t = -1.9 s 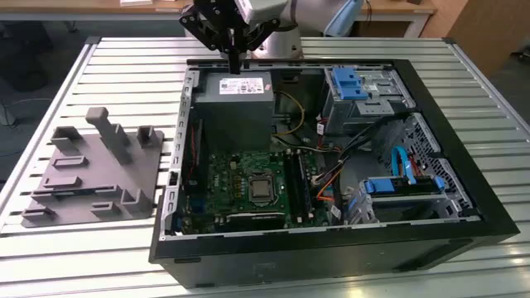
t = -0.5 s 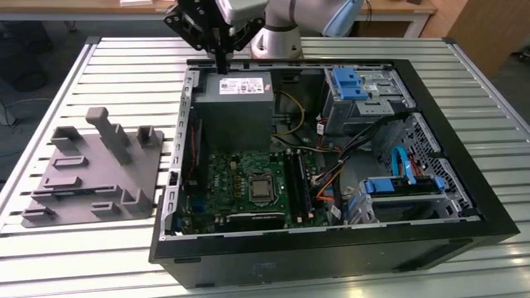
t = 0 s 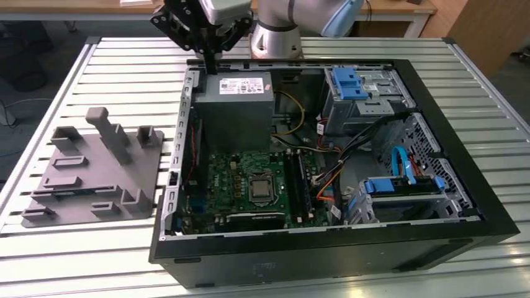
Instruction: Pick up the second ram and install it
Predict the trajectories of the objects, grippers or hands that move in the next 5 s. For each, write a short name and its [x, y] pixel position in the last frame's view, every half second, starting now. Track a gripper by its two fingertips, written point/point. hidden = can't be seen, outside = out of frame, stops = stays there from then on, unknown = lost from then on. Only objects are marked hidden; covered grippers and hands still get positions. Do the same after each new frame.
gripper: [214, 75]/[214, 75] [206, 75]/[205, 75] [198, 76]/[198, 76] [190, 76]/[190, 76] [182, 77]/[182, 77] [174, 77]/[174, 77] [166, 78]/[165, 78] [157, 78]/[157, 78] [147, 79]/[147, 79] [138, 80]/[138, 80] [130, 80]/[130, 80]

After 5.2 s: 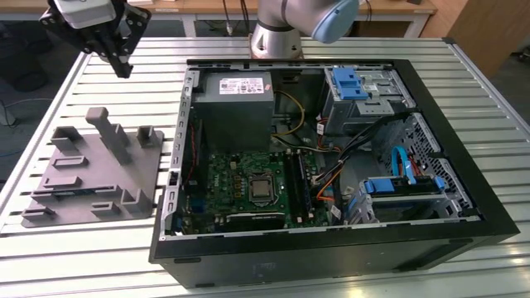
gripper: [127, 81]/[126, 81] [118, 82]/[118, 82] [106, 84]/[106, 84] [94, 86]/[94, 86] [86, 87]/[86, 87] [79, 88]/[79, 88] [72, 89]/[72, 89] [66, 90]/[66, 90] [60, 91]/[60, 91] [55, 92]/[55, 92] [51, 93]/[51, 93]

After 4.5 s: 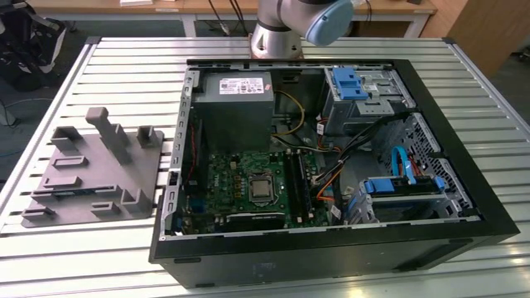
gripper: [55, 92]/[55, 92] [51, 93]/[51, 93] [48, 94]/[48, 94] [47, 94]/[47, 94] [47, 94]/[47, 94] [47, 95]/[47, 95] [41, 98]/[41, 98] [37, 107]/[37, 107] [37, 115]/[37, 115] [40, 120]/[40, 120] [44, 125]/[44, 125]

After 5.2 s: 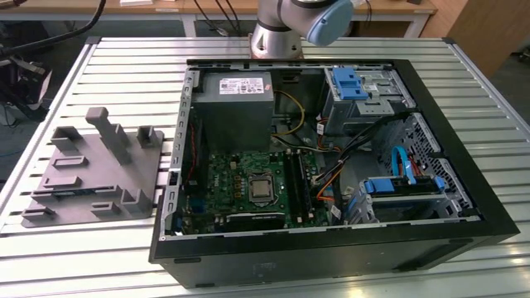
gripper: [45, 126]/[45, 126] [48, 130]/[48, 130] [51, 134]/[51, 134] [53, 136]/[53, 137] [56, 139]/[56, 139] [58, 142]/[58, 142] [60, 144]/[60, 144] [62, 147]/[62, 147] [64, 149]/[64, 149] [66, 151]/[65, 151] [66, 155]/[66, 155]

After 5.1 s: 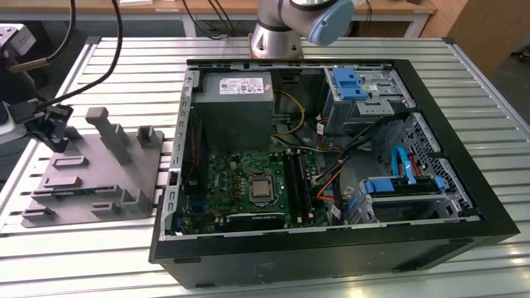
gripper: [66, 156]/[66, 156] [64, 163]/[64, 163] [64, 170]/[64, 170] [65, 174]/[65, 174] [66, 178]/[66, 178] [68, 181]/[67, 181] [69, 187]/[69, 187] [71, 191]/[71, 191] [73, 194]/[73, 194] stops

